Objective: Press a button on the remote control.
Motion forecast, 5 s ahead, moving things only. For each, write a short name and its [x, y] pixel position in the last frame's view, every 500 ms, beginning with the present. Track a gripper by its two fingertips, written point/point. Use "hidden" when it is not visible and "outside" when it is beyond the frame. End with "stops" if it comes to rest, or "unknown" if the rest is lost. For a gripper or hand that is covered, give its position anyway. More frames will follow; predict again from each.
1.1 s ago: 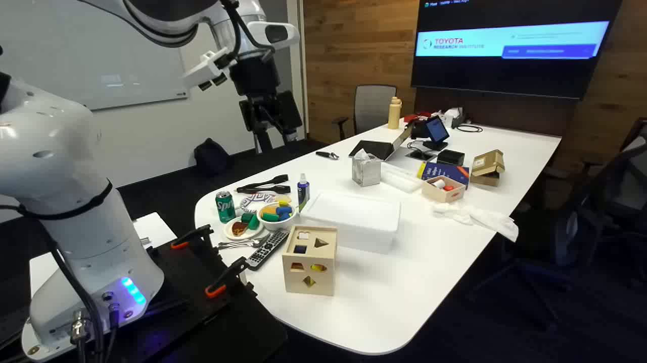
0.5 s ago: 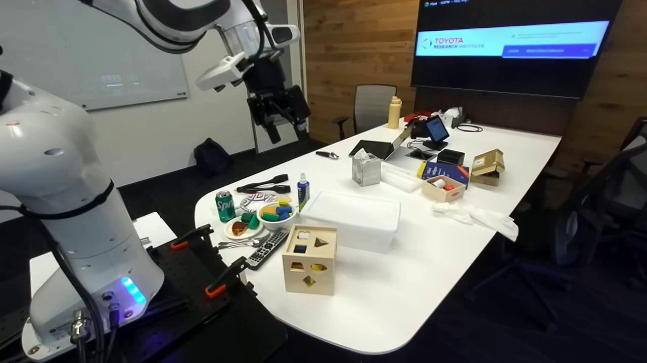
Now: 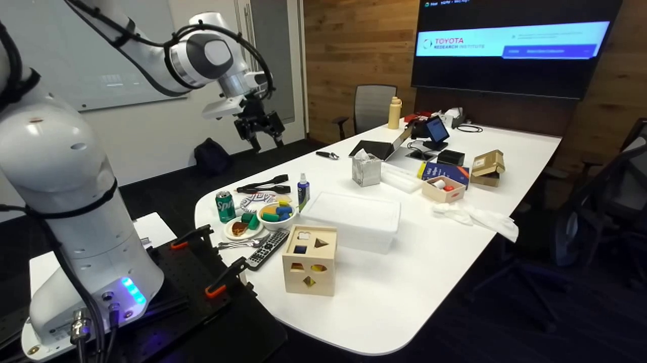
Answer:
gripper: [282, 147]/[261, 149] [258, 179]/[240, 176] [260, 197]/[244, 192] [270, 216]/[254, 209] [267, 233]/[252, 224] [265, 240]/[259, 236] [266, 239]/[266, 239] [267, 241]/[267, 241] stops

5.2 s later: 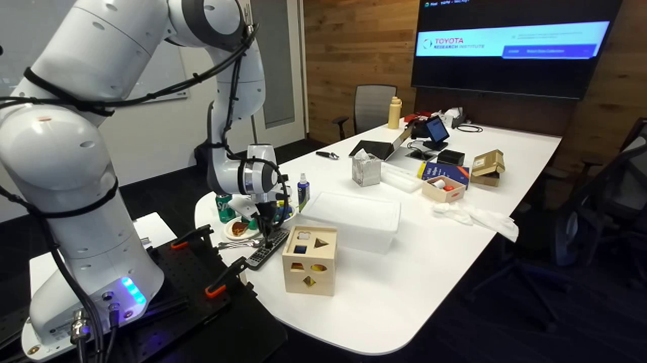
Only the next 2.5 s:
gripper: [269, 245]/[269, 245] [271, 242]/[271, 242] [270, 240]/[270, 240] [274, 224]/[272, 223] [280, 202]/[268, 199] [283, 186]/[265, 183]

